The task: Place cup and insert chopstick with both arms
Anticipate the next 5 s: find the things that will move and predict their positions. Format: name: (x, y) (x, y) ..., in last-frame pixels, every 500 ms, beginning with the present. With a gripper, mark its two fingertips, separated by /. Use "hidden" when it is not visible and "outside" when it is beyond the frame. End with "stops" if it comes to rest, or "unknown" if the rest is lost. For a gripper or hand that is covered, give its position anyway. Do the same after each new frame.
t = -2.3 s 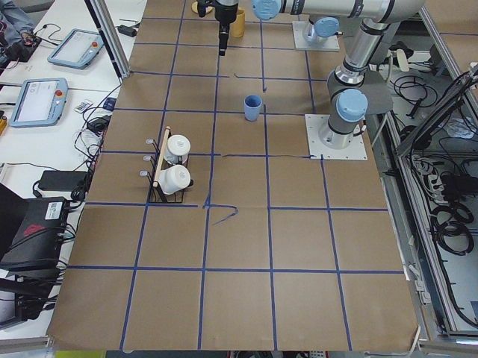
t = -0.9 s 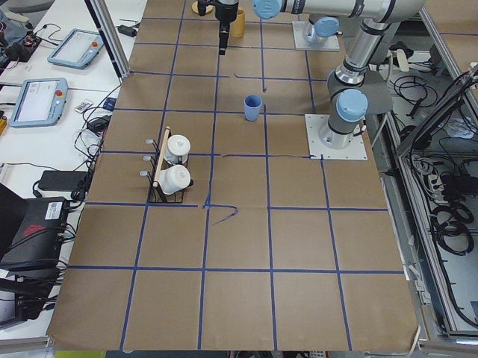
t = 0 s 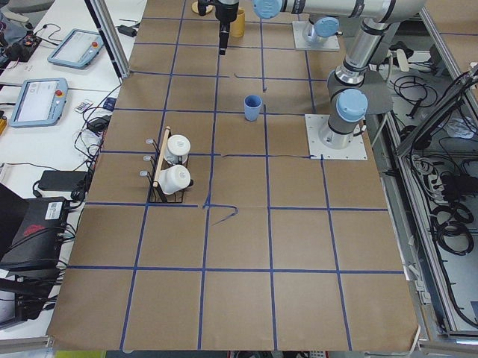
light blue cup: (252, 107) (252, 107) (252, 107) (252, 107) (252, 107) (252, 107) (252, 107) (252, 107) (251, 107) (250, 97) (248, 84)
pink chopstick: hidden hidden hidden hidden hidden hidden hidden (230, 11) (226, 4) stops
robot's left gripper: (222, 56)/(223, 41) (223, 56)/(223, 42) (223, 57)/(223, 42) (231, 63)/(233, 49) (237, 80)/(240, 65) (245, 103)/(247, 88) (250, 113)/(251, 99) (255, 117)/(255, 107) (254, 113)/(254, 112) (248, 98)/(248, 97) (251, 78)/(251, 78)
robot's right gripper: outside outside outside outside (222, 1)/outside (225, 9)/outside (226, 11)/(224, 2) (223, 7)/(222, 4) (219, 1)/outside outside outside

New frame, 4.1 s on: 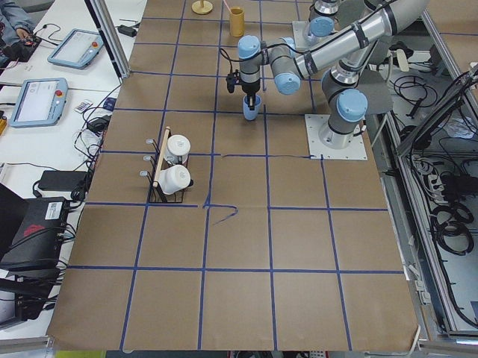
light blue cup: (251, 107) (249, 93) (248, 80) (246, 69) stops
pink chopstick: (225, 2) (225, 2) (226, 2) (226, 3) (228, 6) hidden hidden hidden (240, 44) stops
robot's left gripper: (251, 110)/(251, 109) (249, 91)/(249, 90) (251, 76)/(251, 75) (249, 71)/(248, 71) (248, 71)/(248, 70) (244, 68)/(243, 60) (233, 63)/(234, 50) (229, 64)/(233, 51) stops
robot's right gripper: outside outside outside outside outside outside outside (215, 1)/(215, 0) (224, 17)/(224, 17) (228, 25)/(228, 24) (230, 30)/(231, 29)

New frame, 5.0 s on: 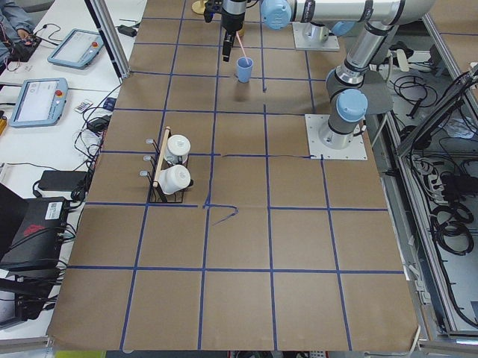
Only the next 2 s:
pink chopstick: (241, 46) (240, 53) (239, 59) (238, 65) (238, 65)
robot's right gripper: (230, 30)/(231, 29) (231, 33)/(231, 31) (228, 28)/(229, 19) (221, 5)/outside outside

